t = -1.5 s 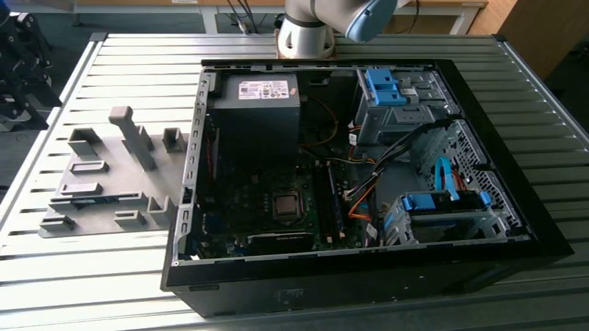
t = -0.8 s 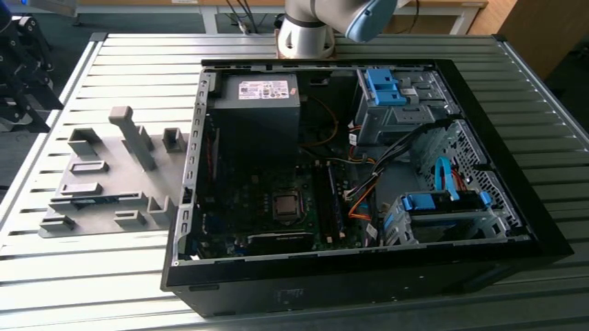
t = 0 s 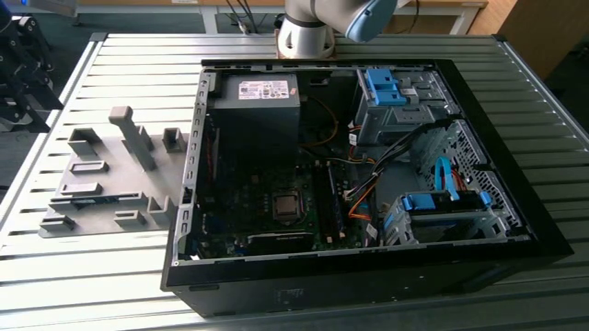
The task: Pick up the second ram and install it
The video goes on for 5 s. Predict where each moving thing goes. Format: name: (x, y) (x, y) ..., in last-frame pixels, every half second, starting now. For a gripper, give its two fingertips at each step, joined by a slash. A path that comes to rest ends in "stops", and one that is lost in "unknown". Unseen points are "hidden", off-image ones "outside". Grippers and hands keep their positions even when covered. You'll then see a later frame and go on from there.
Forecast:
gripper: (58, 114)/(46, 136) (57, 117)/(45, 138) (59, 121)/(47, 143) (61, 123)/(49, 145) (61, 123)/(50, 145) (62, 124)/(51, 146) (63, 125)/(51, 147) (63, 126)/(52, 147) (64, 126)/(52, 148) (65, 128)/(54, 149) (67, 130)/(56, 152)

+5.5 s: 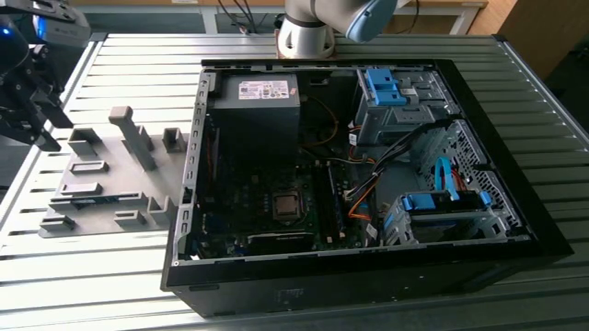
gripper: (68, 133)/(57, 154) (70, 135)/(59, 156) (71, 137)/(60, 158) (71, 137)/(60, 158) (71, 138)/(61, 159) (72, 140)/(62, 162) (74, 145)/(64, 166) (77, 149)/(68, 170) stops

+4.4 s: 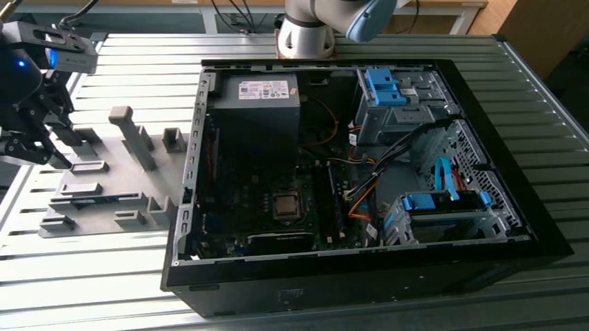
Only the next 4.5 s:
gripper: (78, 150)/(68, 171) (78, 150)/(69, 171) (80, 153)/(71, 174) (81, 154)/(72, 175) (82, 154)/(72, 175) (83, 156)/(74, 177) (84, 158)/(75, 179) (85, 161)/(76, 182) (86, 165)/(77, 185) (89, 169)/(80, 189)

